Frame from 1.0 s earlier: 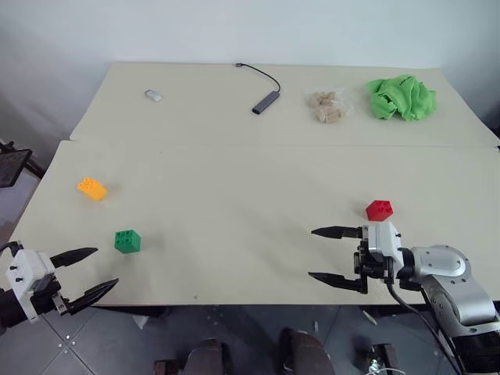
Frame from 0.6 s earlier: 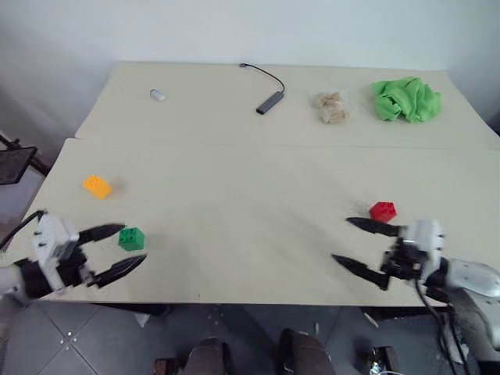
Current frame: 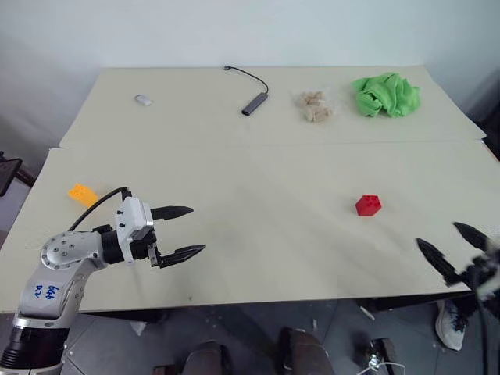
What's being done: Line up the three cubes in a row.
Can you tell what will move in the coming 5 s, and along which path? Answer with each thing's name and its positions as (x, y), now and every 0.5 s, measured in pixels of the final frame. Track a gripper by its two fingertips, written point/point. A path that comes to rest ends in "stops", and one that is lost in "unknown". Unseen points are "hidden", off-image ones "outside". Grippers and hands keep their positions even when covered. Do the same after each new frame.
red toy cube: (368, 205) (378, 209) (376, 209) (281, 221) (277, 223) (273, 223) (274, 223) (279, 223) (282, 223) (275, 223) (272, 223)
green toy cube: hidden hidden hidden hidden (124, 243) (120, 245) (123, 244) (148, 222) (202, 205) (230, 225) (225, 225)
orange toy cube: (83, 195) (95, 188) (93, 190) (85, 193) (87, 191) (83, 194) (84, 193) (91, 190) (95, 188) (85, 192) (79, 195)
left gripper: (194, 210)/(206, 245) (198, 214)/(209, 249) (199, 212)/(211, 247) (185, 214)/(201, 248) (144, 194)/(171, 222) (57, 239)/(92, 248) (100, 247)/(131, 253) (139, 219)/(161, 223) (200, 196)/(208, 212) (220, 214)/(223, 236) (179, 206)/(185, 231)
right gripper: (452, 222)/(416, 237) (393, 204)/(359, 209) (385, 202)/(362, 207) (278, 211)/(276, 230) (273, 198)/(276, 234) (298, 218)/(299, 262) (288, 228)/(291, 275) (289, 226)/(292, 271) (311, 222)/(308, 264) (323, 217)/(315, 259) (309, 209)/(302, 252)

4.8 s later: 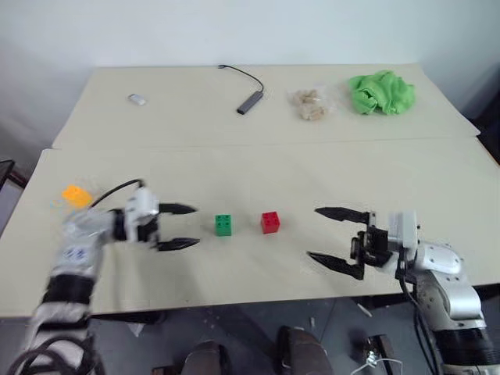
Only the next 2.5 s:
orange toy cube: (77, 196) (82, 193) (87, 190) (96, 188) (125, 190) (153, 193)
left gripper: (198, 209)/(201, 241) (150, 202)/(161, 215) (103, 194)/(121, 190) (84, 188)/(104, 175) (116, 190)/(133, 189) (148, 191)/(161, 203)
right gripper: (314, 209)/(306, 252) (302, 210)/(296, 253) (289, 210)/(286, 255) (283, 211)/(281, 257) (285, 216)/(285, 261) (288, 220)/(288, 266)

